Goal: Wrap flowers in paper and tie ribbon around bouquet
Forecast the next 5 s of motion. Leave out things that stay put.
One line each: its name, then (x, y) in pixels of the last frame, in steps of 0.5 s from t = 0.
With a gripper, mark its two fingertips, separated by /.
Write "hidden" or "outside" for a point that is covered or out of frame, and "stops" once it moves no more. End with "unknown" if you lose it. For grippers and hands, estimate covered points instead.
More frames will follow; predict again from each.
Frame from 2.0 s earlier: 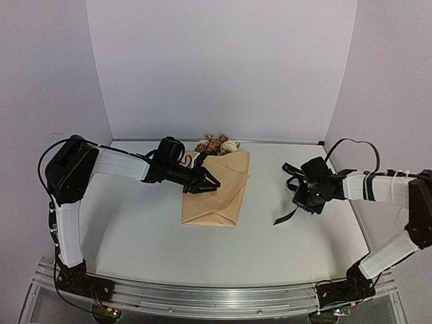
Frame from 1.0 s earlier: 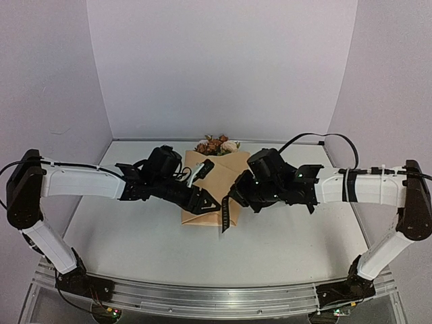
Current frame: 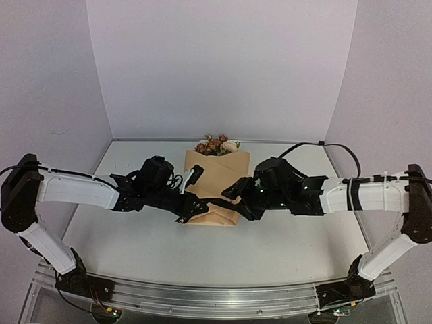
black printed ribbon: (260, 204) (255, 206) (242, 210) (231, 213) (230, 213) (217, 212) (207, 216) (213, 229) (217, 240) stops
left gripper: (207, 211)/(209, 207) (182, 207)/(184, 203) (157, 204)/(158, 200) (142, 200)/(143, 196) (137, 194)/(138, 190) (118, 170)/(119, 165) (97, 161)/(98, 157) (89, 190)/(91, 186) (82, 214)/(87, 210) (83, 204)/(102, 186) (93, 185)/(120, 161)
right gripper: (222, 194)/(250, 219) (267, 186)/(289, 202) (278, 186)/(294, 194) (271, 191)/(281, 193) (272, 192)/(279, 194) (304, 176)/(309, 178) (336, 168)/(341, 168) (340, 182)/(345, 183) (342, 194)/(349, 195) (329, 192)/(353, 200) (303, 186)/(340, 200)

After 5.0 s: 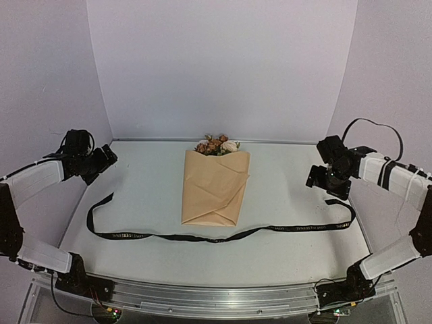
paper-wrapped flower bouquet: (215, 184) (215, 184) (215, 184) (214, 183) (213, 182) (213, 186) (213, 205) (213, 223) (214, 226) stops
left gripper: (88, 185)/(117, 159) (152, 192)/(171, 180) (173, 189)/(190, 179) (183, 185)/(193, 179) (191, 182)/(194, 180) (191, 186)/(195, 184) (190, 204)/(193, 202) (188, 222)/(192, 220) (164, 231)/(171, 222) (124, 238)/(138, 217) (89, 244)/(108, 214)
right gripper: (307, 186)/(344, 200) (252, 192)/(276, 202) (227, 188)/(248, 198) (229, 187)/(242, 194) (234, 187)/(237, 189) (235, 186)/(238, 189) (236, 206)/(240, 209) (238, 225)/(242, 228) (251, 226)/(262, 233) (272, 221)/(294, 235) (293, 217)/(324, 239)

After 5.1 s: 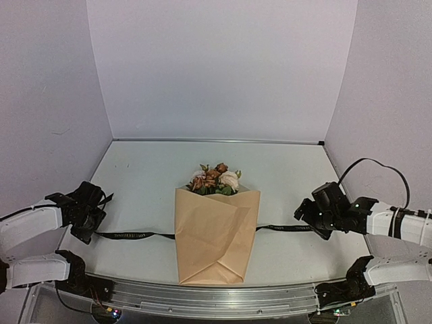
black printed ribbon: (217, 240) (217, 240) (217, 237) (217, 236) (217, 236) (217, 236) (214, 233) (212, 227) (209, 222) (217, 220) (213, 226)
left gripper: (88, 244)/(106, 214) (90, 236)/(104, 215) (91, 213)/(100, 203) (95, 202)/(101, 195) (98, 200)/(103, 194) (105, 191)/(109, 187) (122, 176)/(124, 172) (145, 175)/(147, 170) (168, 174)/(169, 168) (178, 167)/(178, 163) (220, 194)/(222, 190)
right gripper: (295, 217)/(326, 240) (308, 219)/(336, 244) (330, 213)/(351, 242) (342, 209)/(360, 235) (343, 212)/(355, 228) (341, 210)/(348, 219) (323, 200)/(326, 205) (272, 200)/(275, 205) (221, 200)/(224, 205) (221, 217)/(224, 222) (209, 208)/(213, 215)

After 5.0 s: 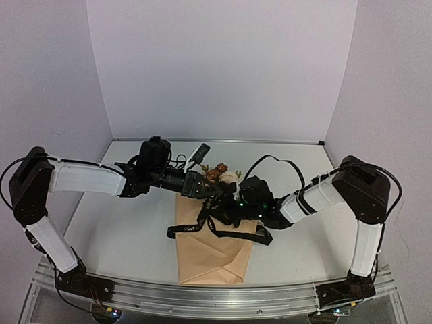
black printed ribbon: (213, 226) (210, 225) (209, 225) (209, 225) (212, 224) (215, 222) (216, 222) (216, 221) (217, 221) (220, 215) (222, 215)
left gripper: (220, 194)/(222, 190) (221, 189)/(222, 185) (224, 191)/(225, 187) (228, 194)/(229, 190) (221, 190)/(225, 187) (202, 187)/(209, 183) (190, 188)/(196, 184) (190, 190)/(195, 185) (190, 191)/(195, 187) (193, 175)/(196, 171) (205, 180)/(207, 176)
right gripper: (209, 208)/(213, 215) (220, 202)/(223, 207) (224, 203)/(229, 210) (226, 204)/(233, 217) (233, 197)/(237, 205) (243, 192)/(245, 198) (243, 189)/(246, 194) (244, 190)/(247, 195) (245, 191)/(247, 196) (241, 187)/(244, 192) (235, 181)/(237, 185)

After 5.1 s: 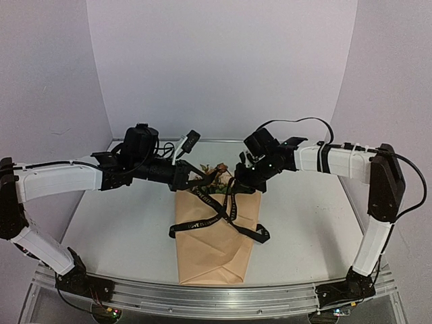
black printed ribbon: (223, 215) (223, 215) (223, 216) (223, 216) (223, 218) (222, 220) (222, 221) (221, 222) (223, 224) (225, 227) (226, 228)
left gripper: (208, 182)/(209, 178) (209, 192)/(210, 189) (206, 205)/(208, 202) (203, 218)/(206, 215) (203, 223)/(206, 220) (203, 223)/(207, 220) (202, 225)/(206, 222) (200, 228)/(205, 224) (201, 232)/(210, 225) (203, 237)/(216, 227) (208, 238)/(222, 227)
right gripper: (234, 180)/(236, 184) (234, 180)/(236, 184) (234, 174)/(237, 178) (234, 169)/(237, 173) (231, 181)/(235, 185) (227, 202)/(231, 207) (228, 211)/(233, 217) (229, 218)/(235, 226) (229, 218)/(235, 226) (229, 216)/(235, 223) (230, 215)/(235, 222)

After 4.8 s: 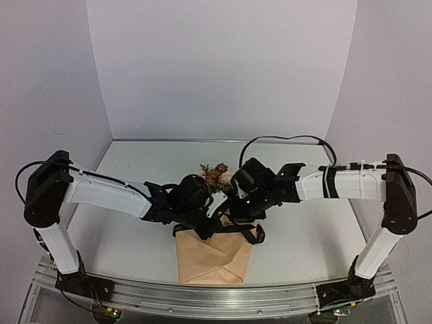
black printed ribbon: (226, 228) (226, 227) (228, 226) (228, 225) (228, 225) (228, 224) (228, 223) (227, 222) stops
left gripper: (205, 240)/(221, 228) (213, 237)/(224, 225) (214, 238)/(225, 225) (217, 236)/(228, 223) (219, 235)/(230, 223) (224, 224)/(233, 216) (229, 214)/(235, 209) (213, 210)/(219, 205) (184, 209)/(190, 201) (169, 206)/(175, 197) (203, 196)/(209, 189)
right gripper: (229, 215)/(234, 221) (236, 218)/(241, 224) (253, 224)/(259, 230) (252, 226)/(259, 232) (257, 223)/(261, 228) (257, 223)/(261, 228) (257, 223)/(261, 228) (263, 219)/(266, 223) (272, 210)/(274, 215) (279, 205)/(281, 209) (277, 208)/(279, 211)

